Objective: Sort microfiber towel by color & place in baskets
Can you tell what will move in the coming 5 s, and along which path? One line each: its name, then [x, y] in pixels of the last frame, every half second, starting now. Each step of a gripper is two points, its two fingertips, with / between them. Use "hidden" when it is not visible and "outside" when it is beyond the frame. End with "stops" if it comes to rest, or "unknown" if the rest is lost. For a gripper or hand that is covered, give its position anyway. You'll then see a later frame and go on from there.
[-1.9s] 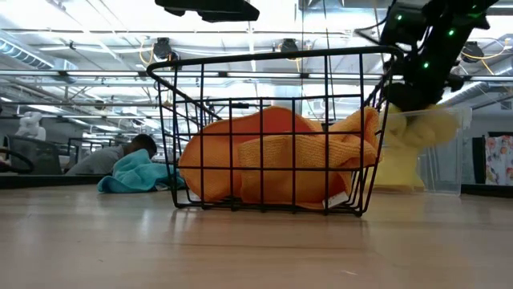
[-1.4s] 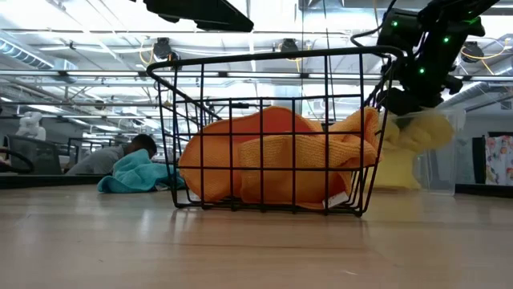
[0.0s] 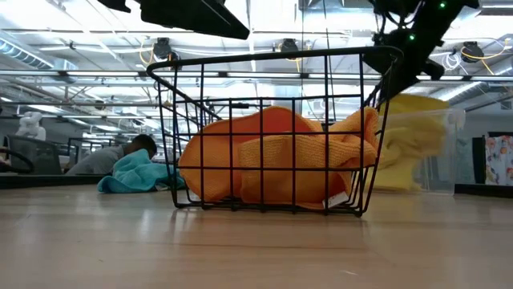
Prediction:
crumpled yellow towel: [413, 131] [416, 139] [417, 144] [417, 149] [418, 153] stops
robot's left gripper: [245, 32]/[225, 30] [244, 33]/[225, 29] [242, 37]/[222, 33] [243, 35]/[223, 31] [243, 36]/[223, 32] [242, 36]/[223, 32] [235, 46]/[214, 42] [199, 22]/[163, 15] [162, 49]/[122, 45] [187, 71]/[164, 75] [186, 60]/[165, 67]
robot's right gripper: [380, 102]/[381, 102] [407, 129]/[408, 128] [397, 104]/[409, 104] [418, 125]/[425, 123] [413, 133]/[415, 133] [409, 117]/[418, 116] [359, 35]/[359, 46] [391, 85]/[386, 89] [377, 106]/[377, 106] [357, 111]/[357, 111] [366, 117]/[366, 117]

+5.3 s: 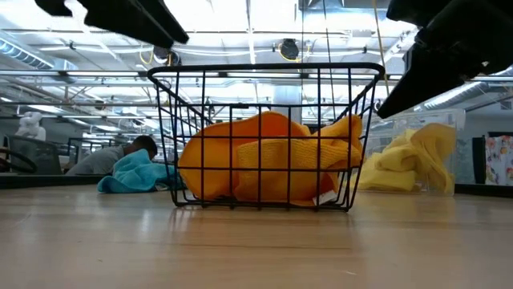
teal towel: [142, 174] [142, 174] [142, 174] [143, 177] [151, 157] [163, 90] [167, 31] [167, 27] [169, 23] [177, 14] [185, 4]
robot's left gripper: [185, 38]/[169, 44] [165, 77]/[154, 83] [143, 149]/[131, 153] [149, 178]/[138, 183] [151, 168]/[150, 168] [160, 62]/[160, 62] outside outside outside outside outside
robot's right gripper: [380, 115]/[380, 115] [403, 106]/[403, 106] [407, 104]/[407, 104] [407, 104]/[407, 104] [403, 97]/[403, 97] outside outside outside outside outside outside

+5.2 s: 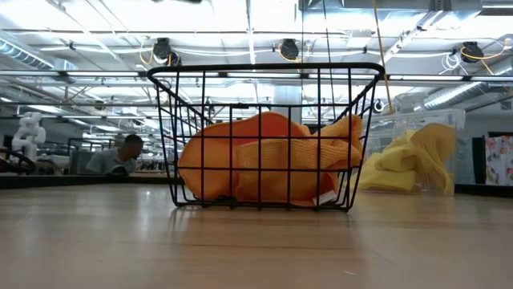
teal towel: [188, 1] [180, 3] [174, 6] [173, 6] [163, 8] hidden hidden hidden hidden hidden hidden
robot's left gripper: outside outside outside outside outside [68, 4]/[63, 1] outside outside outside outside outside
robot's right gripper: outside outside outside outside outside [212, 11]/[229, 23] outside outside outside outside outside

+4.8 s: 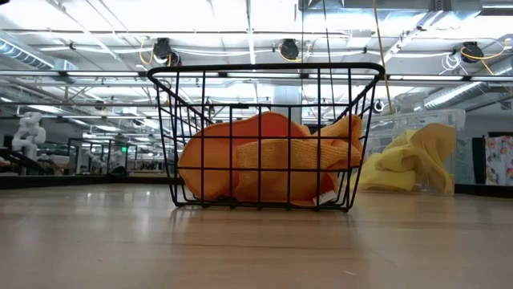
robot's left gripper: outside outside outside outside outside outside [38, 43]/[8, 25] [61, 44]/[36, 30] [66, 41]/[42, 28] outside outside
robot's right gripper: outside outside outside outside outside outside/[443, 16] outside outside outside outside outside

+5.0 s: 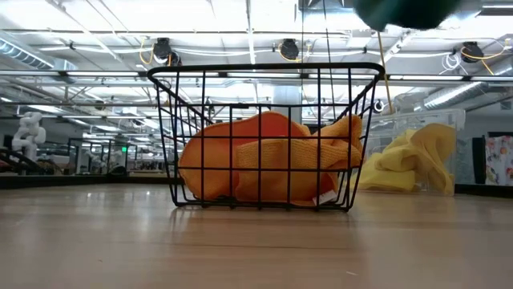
teal towel: [405, 10] [322, 27] [282, 28] [253, 27] [219, 19] [203, 16] [200, 18] [181, 12] [138, 10] hidden hidden

